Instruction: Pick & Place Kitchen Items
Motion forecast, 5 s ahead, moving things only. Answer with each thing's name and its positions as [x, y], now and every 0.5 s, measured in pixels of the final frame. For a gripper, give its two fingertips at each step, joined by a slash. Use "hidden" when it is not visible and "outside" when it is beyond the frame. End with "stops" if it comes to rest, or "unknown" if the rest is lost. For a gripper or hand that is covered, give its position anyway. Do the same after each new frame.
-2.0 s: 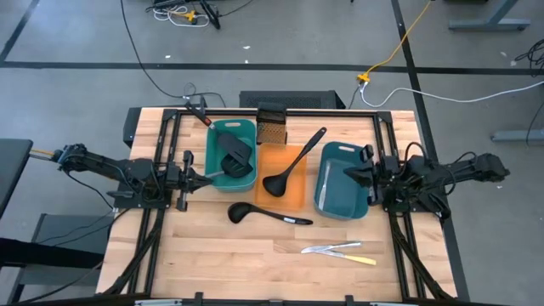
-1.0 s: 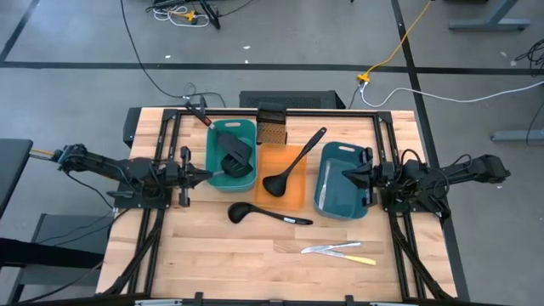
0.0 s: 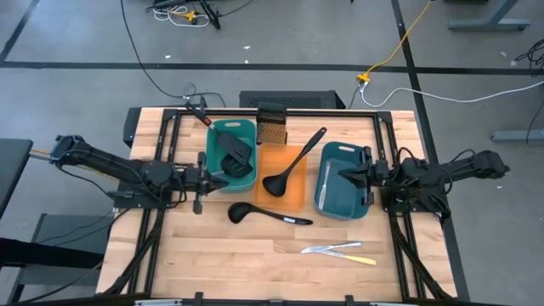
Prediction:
yellow-handled knife: [346, 257] [346, 257] [346, 257] [346, 257] [346, 257] [347, 256] [348, 254] [348, 253] [338, 253] [317, 235] [311, 200]
silver table knife: [331, 247] [331, 247] [331, 247] [331, 247] [331, 247] [331, 243] [331, 238] [332, 234] stops
robot's right gripper: [338, 173]/[338, 173] [340, 217]/[340, 217] [372, 257]/[374, 249] [368, 270]/[369, 257] [366, 267]/[368, 255] [365, 267]/[366, 257] [367, 262]/[367, 257] [370, 261]/[370, 256] [357, 265]/[357, 259] [326, 246]/[327, 240] [305, 208]/[306, 202]

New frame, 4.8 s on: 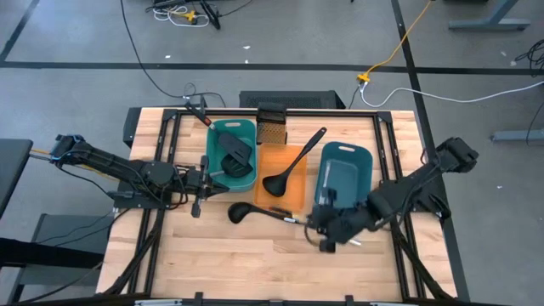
yellow-handled knife: [301, 218] [325, 174] [351, 152] [365, 148] [356, 147] [343, 153] [337, 166] [338, 173] [341, 179] [343, 182] [342, 184]
robot's right gripper: [306, 226]/[306, 220] [320, 178]/[321, 172] [349, 161]/[350, 156] [357, 158]/[358, 154] [354, 152]/[357, 148] [344, 166]/[347, 162] [342, 186]/[345, 183] [343, 197]/[346, 194] [348, 204]/[351, 202] [350, 204]/[354, 203] [351, 208]/[355, 206]

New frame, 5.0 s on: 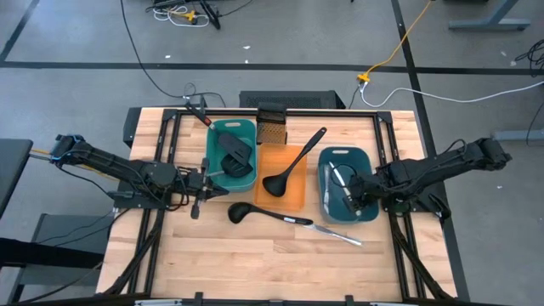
yellow-handled knife: [342, 184] [340, 180] [337, 183] [338, 190] [340, 195] [341, 195] [341, 195] [341, 196] [344, 197] [351, 200] [354, 201]
silver table knife: [326, 190] [326, 191] [328, 188] [343, 190] [345, 193] [345, 193] [345, 193] [345, 193] [348, 195] [355, 198] [358, 199]
robot's right gripper: [351, 208]/[355, 206] [348, 203]/[352, 201] [344, 203]/[348, 201] [342, 206]/[347, 202] [334, 199]/[340, 195] [332, 207]/[333, 198] [339, 228]/[340, 214] [343, 229]/[344, 216] [344, 228]/[345, 224] [349, 232]/[349, 229] [348, 233]/[349, 229]

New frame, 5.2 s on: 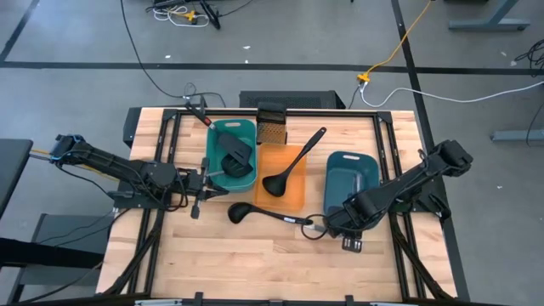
robot's left gripper: [229, 192]/[229, 193] [229, 192]/[229, 193] [230, 192]/[229, 193] [230, 192]/[229, 193] [230, 192]/[229, 193] [231, 175]/[231, 175] [270, 153]/[271, 154] [301, 158]/[303, 171] [296, 204]/[291, 218] [297, 219]/[291, 232] [297, 217]/[292, 230]
robot's right gripper: [349, 234]/[350, 226] [334, 208]/[336, 198] [338, 190]/[338, 189] [352, 184]/[352, 184] [348, 187]/[348, 187] [349, 185]/[348, 184] stops

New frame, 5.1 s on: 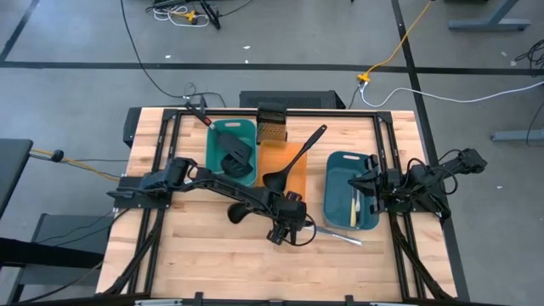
black ladle with silver band: [266, 216] [265, 217] [265, 217] [263, 219] [260, 223] [259, 225] [259, 225] [259, 226] [260, 227] [260, 228] [261, 216]
robot's left gripper: [298, 217]/[292, 230] [297, 220]/[292, 231] [296, 220]/[292, 230] [293, 226]/[292, 230] [288, 231]/[287, 236] [291, 229]/[291, 230] [274, 226]/[270, 234] [276, 226]/[268, 237] [273, 228]/[272, 230] [272, 233]/[271, 235] [277, 218]/[276, 220]

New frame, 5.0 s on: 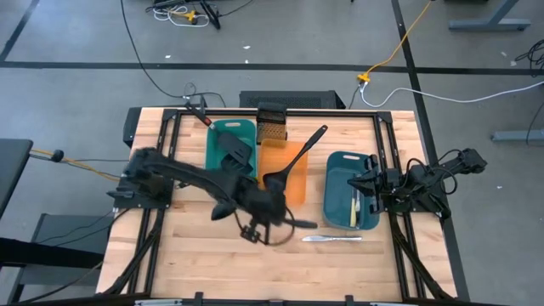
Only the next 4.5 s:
black ladle with silver band: [261, 216] [233, 175] [197, 164] [193, 162] [196, 159] [245, 157] [286, 155] [299, 158] [297, 159] [291, 166]
robot's left gripper: [277, 218]/[276, 220] [253, 174]/[252, 176] [213, 154]/[213, 156] [203, 154]/[202, 156] [208, 147]/[207, 149] [259, 141]/[258, 143] [303, 142]/[303, 144] [315, 148]/[316, 150] [310, 149]/[311, 151] [306, 154]/[307, 156]

